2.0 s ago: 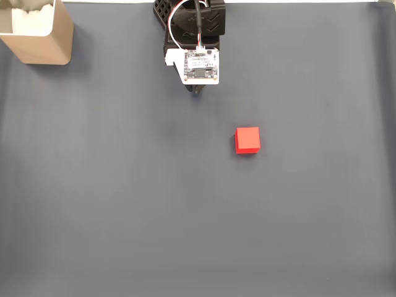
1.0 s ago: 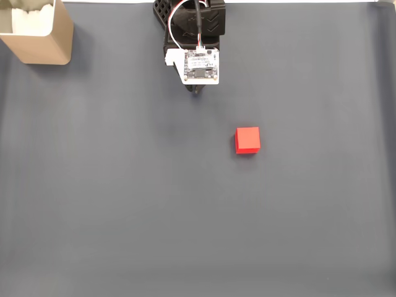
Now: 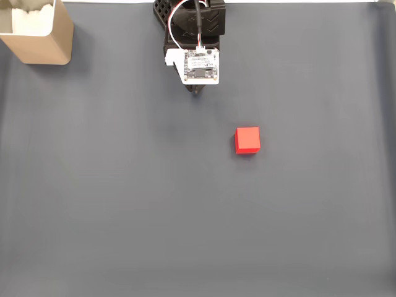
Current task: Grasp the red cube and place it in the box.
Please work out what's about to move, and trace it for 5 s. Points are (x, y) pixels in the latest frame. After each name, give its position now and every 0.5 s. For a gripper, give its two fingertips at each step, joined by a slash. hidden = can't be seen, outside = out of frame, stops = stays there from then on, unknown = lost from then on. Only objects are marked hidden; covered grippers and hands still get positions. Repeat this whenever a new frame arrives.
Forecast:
black robot gripper: (191, 91)/(197, 93) (191, 91)/(197, 93) (191, 100)/(198, 101) (192, 105)/(199, 106) (205, 105)/(213, 106) (226, 102)/(246, 100) (249, 99)/(285, 93) (246, 108)/(288, 101) (237, 121)/(280, 113) (231, 129)/(276, 121) (229, 132)/(276, 124)

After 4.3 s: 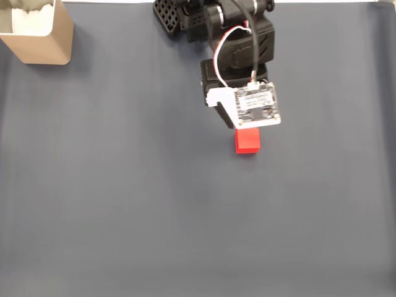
red cube: (247, 140) (247, 140) (247, 140) (248, 140) (248, 140) (248, 141) (249, 141) (251, 142) (252, 142) (232, 140) (176, 136)
black robot gripper: (231, 128)/(276, 120) (229, 131)/(276, 123) (227, 134)/(276, 126) (227, 137)/(277, 129) (232, 139)/(282, 131) (237, 141)/(285, 132) (238, 143)/(283, 135) (239, 143)/(272, 137) (239, 142)/(265, 138) (219, 141)/(246, 139) (163, 133)/(192, 140)

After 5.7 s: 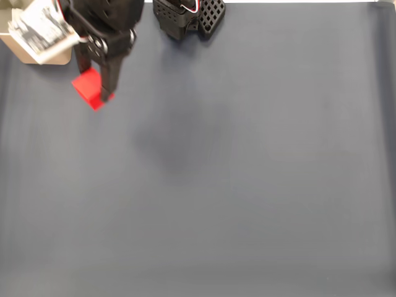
red cube: (93, 88) (60, 48) (47, 28) (36, 22) (25, 22) (18, 10) (19, 2) (21, 0) (19, 0) (27, 11) (39, 28)
black robot gripper: (84, 75)/(105, 101) (57, 34)/(65, 61) (46, 14)/(48, 42) (36, 8)/(36, 36) (26, 9)/(24, 36) (19, 1)/(15, 23) (21, 0)/(16, 12) (23, 0)/(17, 8) (21, 0)/(15, 7) (20, 0)/(14, 16) (21, 0)/(15, 30)

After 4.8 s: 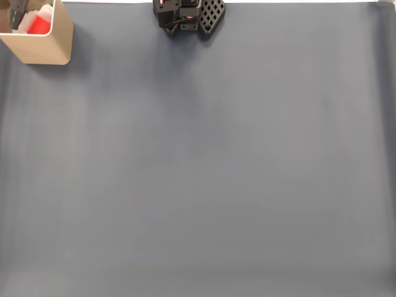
black robot gripper: (20, 0)/(14, 29) (21, 0)/(15, 32) (22, 0)/(16, 34) outside outside (38, 41)/(41, 49) (86, 85)/(91, 91) (138, 107)/(146, 111) (183, 109)/(192, 111) (193, 109)/(201, 110) (194, 109)/(201, 110)

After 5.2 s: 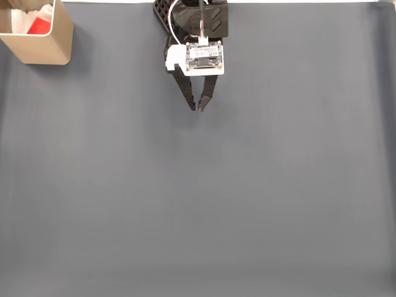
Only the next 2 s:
black robot gripper: (194, 110)/(200, 111) (194, 112)/(201, 113) (196, 105)/(202, 107) (194, 94)/(201, 96) (193, 90)/(199, 92)

